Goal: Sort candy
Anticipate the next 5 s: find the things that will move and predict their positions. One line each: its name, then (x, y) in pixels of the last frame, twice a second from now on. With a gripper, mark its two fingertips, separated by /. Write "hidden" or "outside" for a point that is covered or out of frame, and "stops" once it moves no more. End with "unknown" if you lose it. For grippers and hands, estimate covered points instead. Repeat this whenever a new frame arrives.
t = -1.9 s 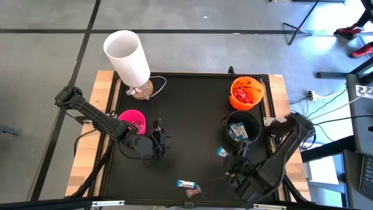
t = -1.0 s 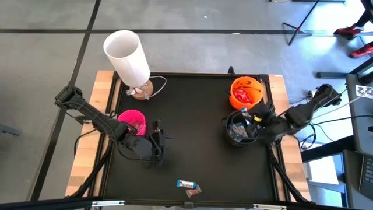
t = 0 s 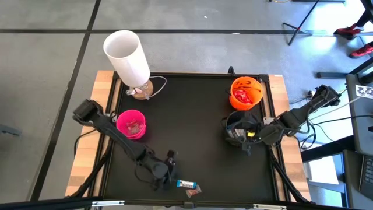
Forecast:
blue and white candy bar: (186, 184) (186, 184) (187, 184) (188, 184) (190, 181) (193, 169) (198, 145) (203, 124) (203, 125) (203, 125) (214, 126)
left gripper: (171, 184)/(177, 174) (177, 188)/(181, 178) (179, 187)/(183, 180) (181, 184)/(184, 180) (185, 179)/(187, 177) (188, 166)/(190, 163) (193, 145)/(194, 142) (198, 126)/(197, 123) (198, 126)/(197, 123) (198, 127)/(196, 124) (197, 138)/(197, 133)
right gripper: (230, 133)/(235, 121) (229, 134)/(234, 121) (229, 134)/(234, 121) (228, 134)/(233, 121) (228, 134)/(233, 121) (228, 134)/(233, 121) (217, 130)/(222, 119) (205, 127)/(210, 117) (204, 127)/(207, 121) (203, 128)/(203, 124) (214, 127)/(215, 124)

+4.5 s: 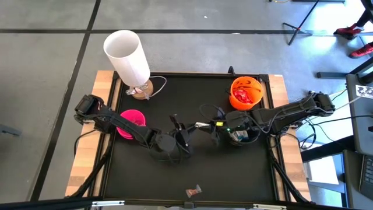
blue and white candy bar: (203, 125) (214, 126) (225, 127) (237, 128) stops
left gripper: (198, 127)/(196, 124) (197, 138)/(197, 133) (197, 150)/(197, 142) (196, 162)/(197, 151) (194, 174)/(198, 166) (191, 187)/(199, 181) (191, 192)/(199, 187) (192, 191)/(197, 188) (191, 185)/(194, 182) (188, 175)/(190, 173) (182, 165)/(184, 163)
right gripper: (203, 128)/(203, 124) (214, 127)/(215, 124) (226, 127)/(226, 123) (238, 127)/(237, 123) (239, 127)/(236, 122) stops

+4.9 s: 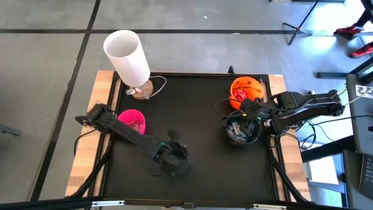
left gripper: (185, 168)/(188, 166) (168, 154)/(170, 152) (151, 141)/(153, 138) (133, 127)/(136, 124) (139, 117)/(140, 111) (122, 116)/(124, 113) (121, 104)/(122, 101) (124, 103)/(125, 99) (131, 114)/(132, 110) (136, 121)/(136, 118) (136, 124)/(136, 121)
right gripper: (240, 128)/(234, 120) (240, 128)/(234, 119) (240, 127)/(235, 118) (240, 127)/(235, 118) (231, 114)/(230, 101) (249, 116)/(251, 100) (264, 106)/(264, 96) (268, 104)/(267, 98) (258, 113)/(258, 109) (253, 121)/(253, 118) (253, 126)/(253, 123)

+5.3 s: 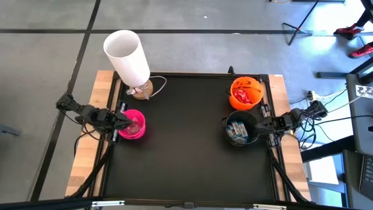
right gripper: (255, 127)/(255, 125) (250, 123)/(250, 120) (244, 118)/(244, 116) (239, 119)/(239, 117) (237, 121)/(237, 118) stops

